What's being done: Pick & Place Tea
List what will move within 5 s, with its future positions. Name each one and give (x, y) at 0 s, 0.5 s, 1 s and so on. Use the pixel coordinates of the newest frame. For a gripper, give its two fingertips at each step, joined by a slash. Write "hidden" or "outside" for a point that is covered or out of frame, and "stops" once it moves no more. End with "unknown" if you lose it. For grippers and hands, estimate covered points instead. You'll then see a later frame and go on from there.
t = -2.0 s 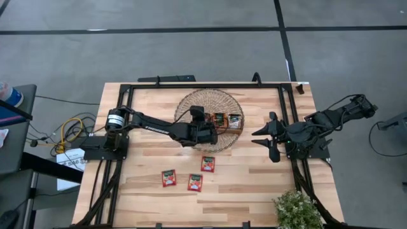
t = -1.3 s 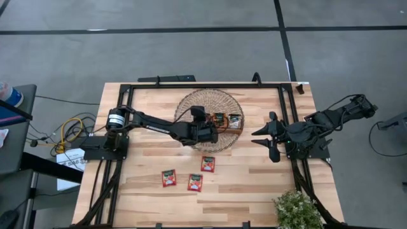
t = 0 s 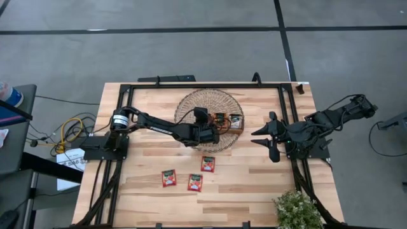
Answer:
robot's left gripper: (207, 117)/(207, 117) (207, 112)/(207, 117) (199, 110)/(199, 114) (195, 141)/(196, 143) (173, 160)/(174, 161) (170, 170)/(171, 171) (165, 172)/(165, 174) (164, 172)/(165, 176) (166, 170)/(166, 174) (168, 174)/(169, 177) (171, 174)/(172, 177)

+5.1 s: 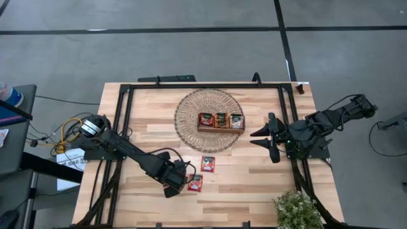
red tea packet: (169, 179) (169, 179) (169, 179) hidden hidden hidden hidden hidden hidden (199, 122) (209, 119)
robot's left gripper: (172, 175)/(173, 177) (173, 174)/(174, 177) (173, 174)/(175, 184) (173, 168)/(175, 181) (167, 168)/(168, 179) (168, 170)/(169, 181) (168, 171)/(168, 178) (168, 173)/(168, 173) (182, 148)/(182, 148) (204, 115)/(204, 116) (210, 114)/(210, 114)

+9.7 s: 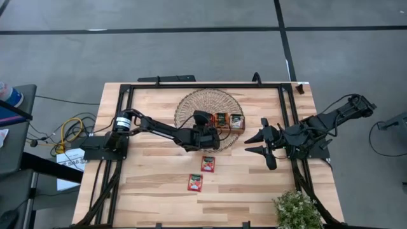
robot's left gripper: (205, 115)/(205, 118) (206, 115)/(207, 118) (205, 119)/(205, 123) (208, 122)/(207, 126) (209, 121)/(207, 124) (209, 120)/(208, 121) (208, 120)/(207, 122) (208, 118)/(207, 120) (208, 117)/(208, 118) (202, 110)/(202, 111) (178, 127)/(179, 129)

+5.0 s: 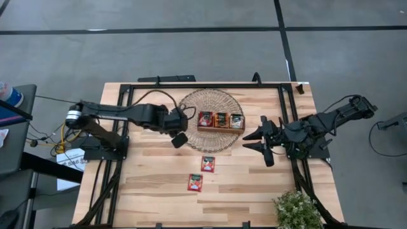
robot's left gripper: (178, 127)/(179, 129) (168, 133)/(170, 135) (164, 127)/(165, 128) (161, 125)/(163, 126) (164, 123)/(165, 125) stops
robot's right gripper: (243, 146)/(242, 140) (230, 146)/(231, 141) (209, 132)/(210, 128) (202, 127)/(203, 123) (202, 123)/(203, 119) (207, 116)/(209, 112) (206, 120)/(207, 116) (203, 120)/(205, 116) (201, 119)/(202, 114) (208, 121)/(209, 117) (206, 117)/(207, 112)

